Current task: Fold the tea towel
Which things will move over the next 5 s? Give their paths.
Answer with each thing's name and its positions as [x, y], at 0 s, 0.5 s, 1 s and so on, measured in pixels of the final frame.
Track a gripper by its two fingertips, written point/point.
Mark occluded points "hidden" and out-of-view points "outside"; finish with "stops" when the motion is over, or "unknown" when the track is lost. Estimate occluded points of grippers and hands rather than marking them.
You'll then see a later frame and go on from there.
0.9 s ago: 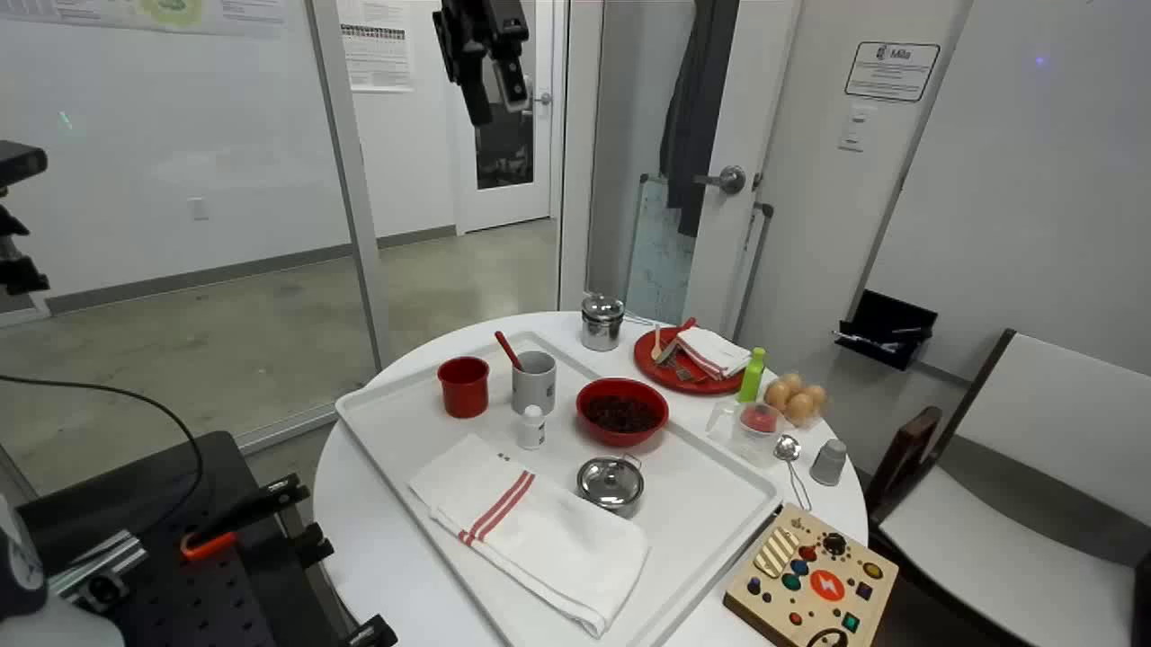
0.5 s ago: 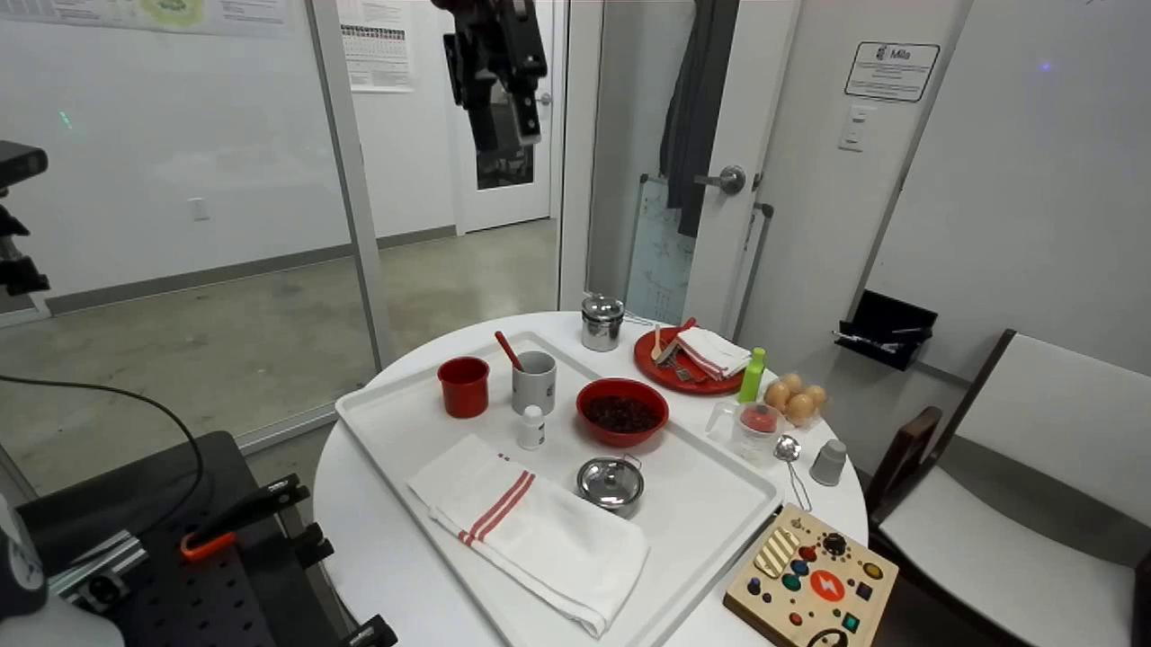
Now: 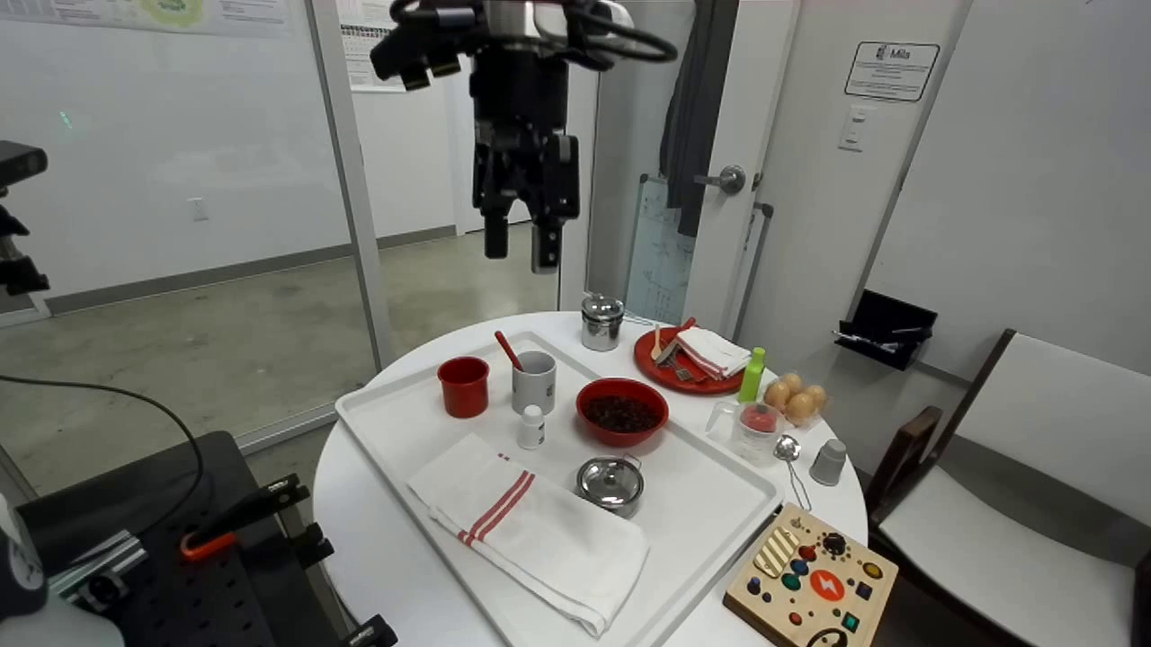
gripper: [550, 273]/[504, 261] [555, 314]/[507, 296] [566, 322]/[509, 304] [601, 439]/[526, 406] [610, 505]/[542, 465] [613, 527]/[549, 484] [631, 533]/[568, 493] [642, 585]/[583, 542] [660, 614]/[602, 568] [662, 608]/[605, 563] [639, 603]/[606, 577]

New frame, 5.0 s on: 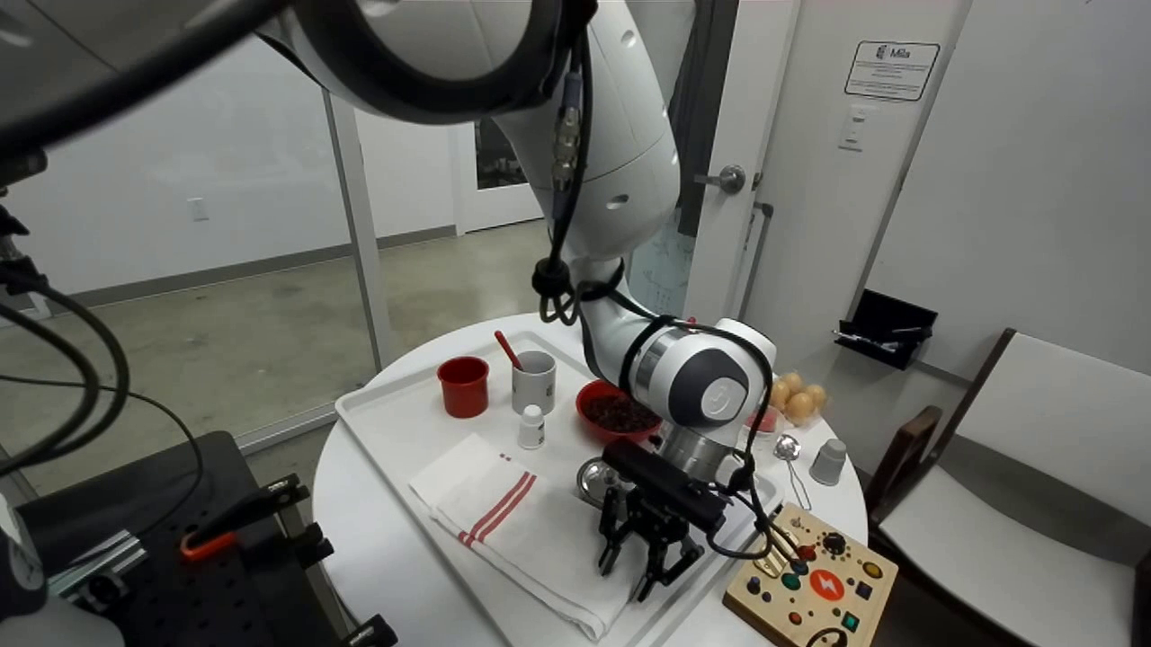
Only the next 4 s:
white tea towel with red stripes: [530, 534] [526, 532] [517, 522] [502, 508] [494, 503] [487, 497] [481, 491] [477, 486] [474, 484]
gripper: [639, 603]/[606, 577] [618, 588]/[614, 584] [619, 539]/[613, 534] [575, 502]/[568, 497] [543, 480]/[536, 476] [515, 455]/[507, 452] [493, 443]/[486, 440] [478, 430]/[471, 427] [466, 429]/[459, 425]

